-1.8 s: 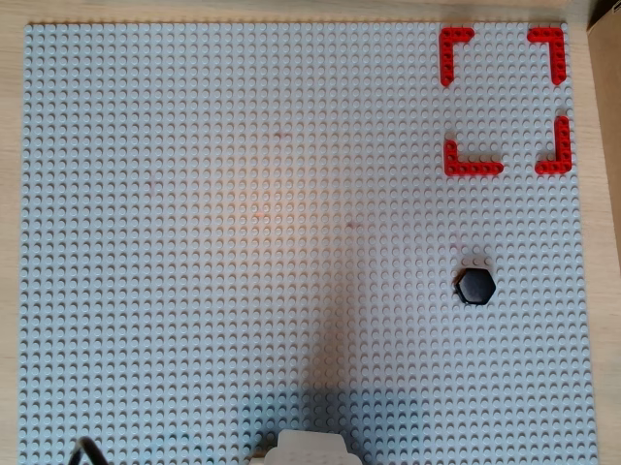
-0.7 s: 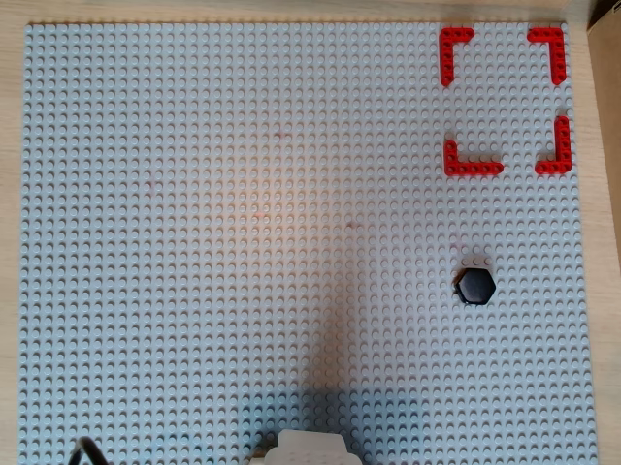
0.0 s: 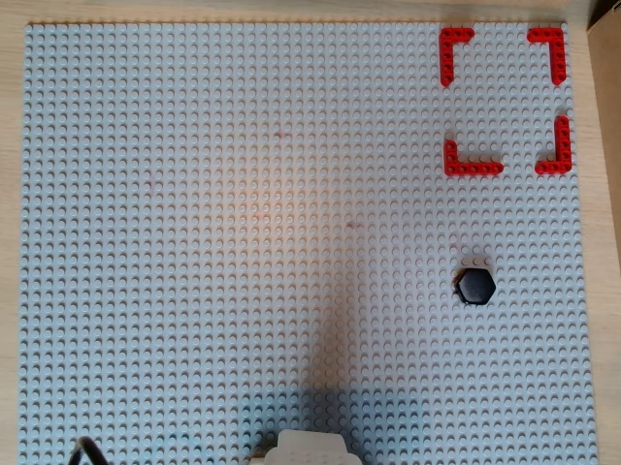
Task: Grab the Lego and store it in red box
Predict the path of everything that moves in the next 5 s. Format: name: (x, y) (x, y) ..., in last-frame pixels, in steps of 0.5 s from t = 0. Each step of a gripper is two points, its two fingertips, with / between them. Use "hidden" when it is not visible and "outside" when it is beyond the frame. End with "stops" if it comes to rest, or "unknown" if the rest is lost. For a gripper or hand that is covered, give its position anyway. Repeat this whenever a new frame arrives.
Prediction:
white robot gripper: outside outside outside outside outside (501, 291)/(540, 314) (494, 268)/(536, 292) (468, 269)/(513, 292) (449, 275)/(495, 297) (449, 265)/(495, 288) (456, 264)/(502, 287)

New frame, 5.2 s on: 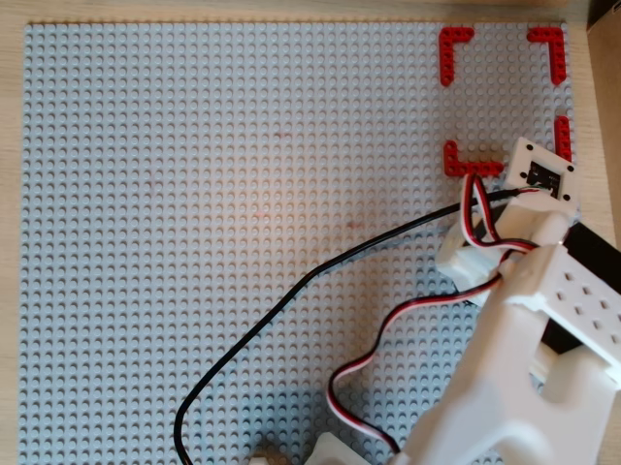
black hexagonal Lego piece: (476, 287) (476, 309) (476, 309) hidden hidden hidden hidden (508, 299) hidden hidden hidden
white robot gripper: (459, 267)/(505, 291) (481, 266)/(526, 291) (479, 282)/(524, 307) (466, 296)/(512, 320) (461, 299)/(505, 323) (462, 303)/(498, 322) (469, 301)/(501, 319) (498, 285)/(531, 304) (505, 244)/(541, 263) (450, 189)/(488, 205) (434, 169)/(472, 181)

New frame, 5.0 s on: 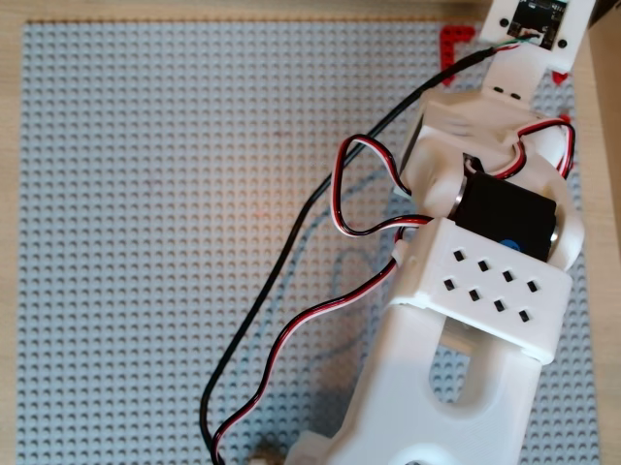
white robot gripper: (434, 169)/(472, 181) (447, 133)/(482, 144) (463, 117)/(496, 128) (509, 115)/(543, 129) (524, 116)/(568, 134) (470, 203)/(527, 224) outside outside outside outside outside

